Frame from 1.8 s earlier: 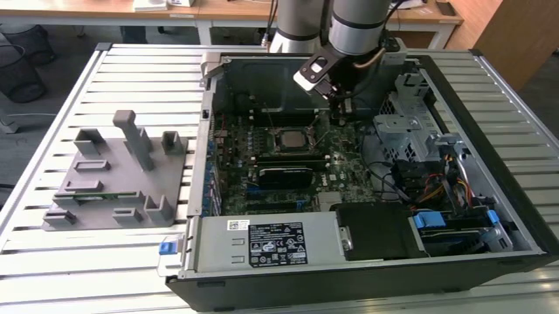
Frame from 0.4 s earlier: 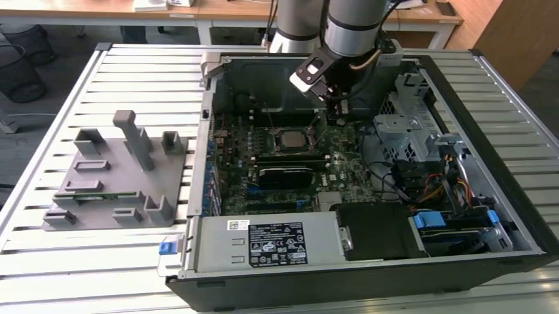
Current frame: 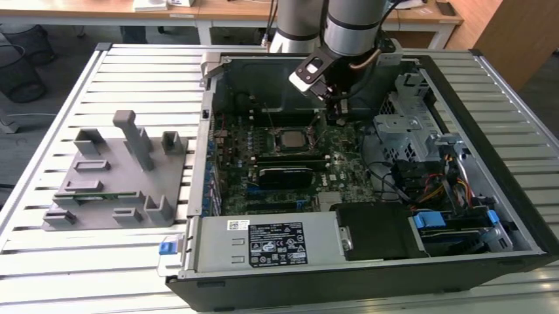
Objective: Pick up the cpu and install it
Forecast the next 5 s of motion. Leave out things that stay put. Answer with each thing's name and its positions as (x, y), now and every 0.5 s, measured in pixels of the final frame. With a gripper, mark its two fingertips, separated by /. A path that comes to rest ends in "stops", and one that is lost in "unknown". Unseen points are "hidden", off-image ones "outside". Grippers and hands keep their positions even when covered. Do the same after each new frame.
metal CPU socket cover plate: (318, 127) (316, 127) (315, 126) (314, 126) (313, 126) (312, 126) (310, 126) (306, 128) (300, 133) (294, 137) (293, 138)
gripper: (328, 127)/(328, 127) (328, 126)/(328, 126) (324, 126)/(324, 126) (323, 126)/(323, 126) (322, 126)/(322, 126) (321, 126)/(321, 126) stops

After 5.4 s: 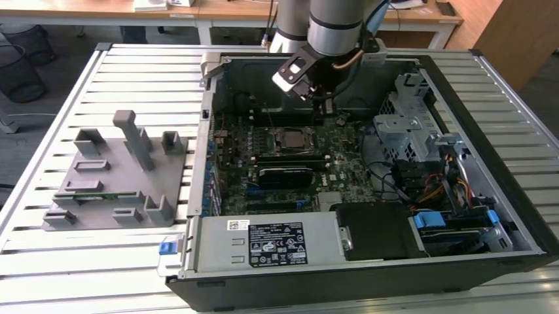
gripper: (316, 127)/(316, 127) (316, 127)/(316, 127) (315, 127)/(315, 127) (313, 128)/(313, 127) (308, 129)/(308, 129) (302, 130)/(302, 130) (302, 130)/(302, 130) (299, 132)/(299, 132) (291, 133)/(291, 132) (286, 134)/(286, 134) (286, 137)/(286, 137)

